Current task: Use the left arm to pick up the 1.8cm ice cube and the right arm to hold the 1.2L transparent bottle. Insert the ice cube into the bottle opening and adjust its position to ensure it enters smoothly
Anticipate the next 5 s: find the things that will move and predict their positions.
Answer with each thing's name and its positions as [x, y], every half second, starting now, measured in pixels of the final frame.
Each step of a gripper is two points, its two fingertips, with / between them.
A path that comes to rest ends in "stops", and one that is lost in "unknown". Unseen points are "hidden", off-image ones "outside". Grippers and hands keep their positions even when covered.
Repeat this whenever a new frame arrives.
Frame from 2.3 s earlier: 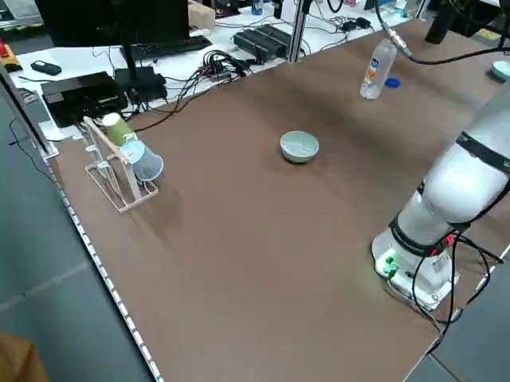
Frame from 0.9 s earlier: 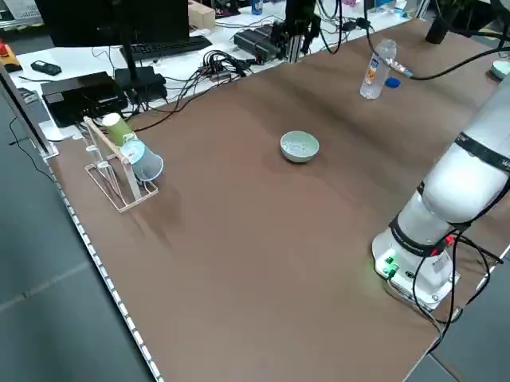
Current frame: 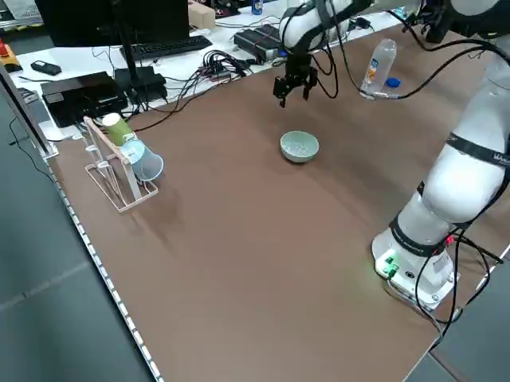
left gripper: [283, 107]/[306, 99] [287, 130]/[309, 122] [289, 144]/[310, 135] [289, 150]/[310, 141] [290, 154]/[311, 146] [291, 154]/[309, 147] [292, 154]/[308, 148] [293, 154]/[307, 149] [292, 152]/[306, 148] [291, 150]/[305, 145] [290, 146]/[304, 141]
right gripper: [402, 19]/[414, 10] [388, 35]/[399, 24] [378, 45]/[391, 34] [374, 51]/[387, 40] [370, 56]/[383, 45] [368, 58]/[382, 47] [367, 59]/[381, 48] [366, 60]/[380, 49] [367, 59]/[380, 49] [370, 55]/[380, 48] [374, 50]/[382, 45]

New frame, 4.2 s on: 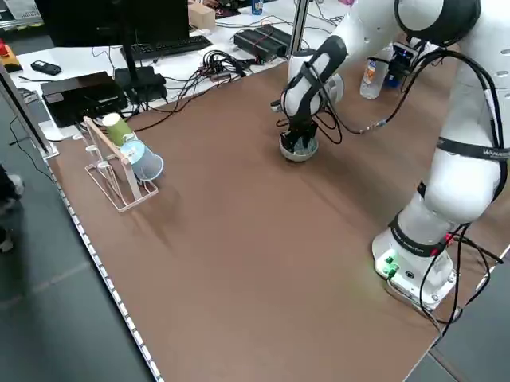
clear ice cube: [299, 147] [298, 144] [297, 140] [297, 137] [296, 135] [296, 133] [296, 132] [297, 128] [302, 110] [308, 92] [318, 74]
left gripper: [292, 152]/[306, 147] [291, 148]/[305, 143] [290, 145]/[304, 139] [290, 143]/[303, 137] [289, 141]/[303, 134] [288, 138]/[303, 132] [288, 138]/[303, 131] [290, 133]/[304, 127] [295, 115]/[309, 109] [301, 96]/[315, 91] [312, 77]/[325, 72]
right gripper: [368, 58]/[379, 49] [372, 53]/[381, 46] [375, 48]/[382, 44] [377, 46]/[383, 42] [380, 43]/[384, 40] [382, 40]/[386, 38] [382, 40]/[386, 38] stops

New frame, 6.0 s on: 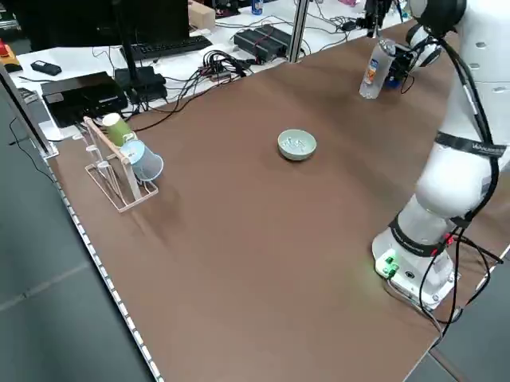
clear ice cube: [377, 35] [384, 36] [391, 36] hidden hidden hidden hidden hidden hidden hidden hidden
left gripper: [370, 37]/[382, 33] [378, 38]/[390, 34] [386, 38]/[397, 34] [387, 40]/[398, 36] [387, 41]/[398, 37] stops

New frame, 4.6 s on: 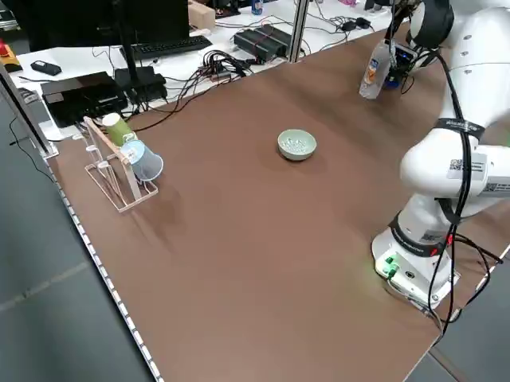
left gripper: [386, 43]/[401, 38] [385, 43]/[403, 38] [376, 38]/[393, 32] [360, 30]/[377, 24] [345, 23]/[362, 17] [332, 24]/[351, 18] [317, 22]/[339, 16] [303, 19]/[327, 14] [292, 17]/[318, 11] [287, 14]/[313, 8] [286, 16]/[312, 9]
right gripper: [385, 45]/[388, 40] [385, 45]/[388, 40] [384, 45]/[389, 38] [383, 46]/[391, 36] [385, 44]/[396, 32] [396, 33]/[406, 21] outside outside outside outside outside

